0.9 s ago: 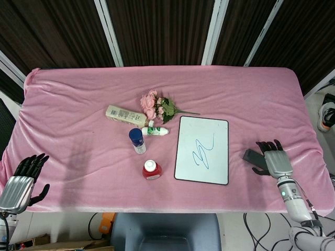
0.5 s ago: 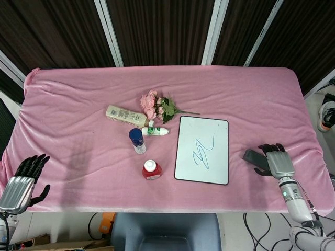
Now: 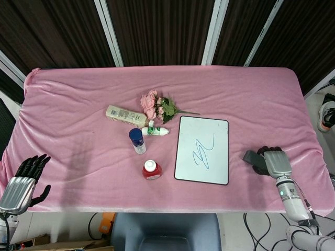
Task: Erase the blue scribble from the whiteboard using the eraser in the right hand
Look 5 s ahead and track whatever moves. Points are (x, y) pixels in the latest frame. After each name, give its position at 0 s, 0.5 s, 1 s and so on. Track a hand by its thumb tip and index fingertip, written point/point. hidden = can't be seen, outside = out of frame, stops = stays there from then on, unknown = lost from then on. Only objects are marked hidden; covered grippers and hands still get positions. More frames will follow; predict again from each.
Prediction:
dark grey eraser: (258, 161) (259, 159) (243, 148) (211, 151) (202, 156) (198, 166) (199, 156) (203, 143) (209, 140) (216, 140) (218, 127)
right robot hand: (253, 166)/(258, 152) (254, 164)/(259, 150) (238, 153)/(244, 139) (207, 155)/(211, 141) (198, 161)/(201, 147) (194, 171)/(196, 156) (195, 162)/(196, 147) (199, 149)/(201, 133) (204, 145)/(207, 130) (212, 146)/(214, 130) (213, 132)/(216, 117)

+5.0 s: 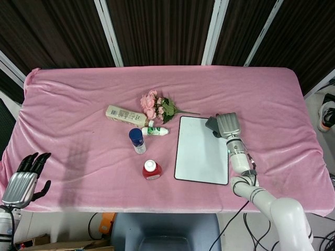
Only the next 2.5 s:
dark grey eraser: (218, 127) (219, 136) (249, 154) stops
right robot hand: (213, 132)/(216, 117) (215, 142)/(218, 126) (244, 159)/(249, 144) (249, 168)/(254, 146) (254, 176)/(259, 148) (258, 183)/(263, 150)

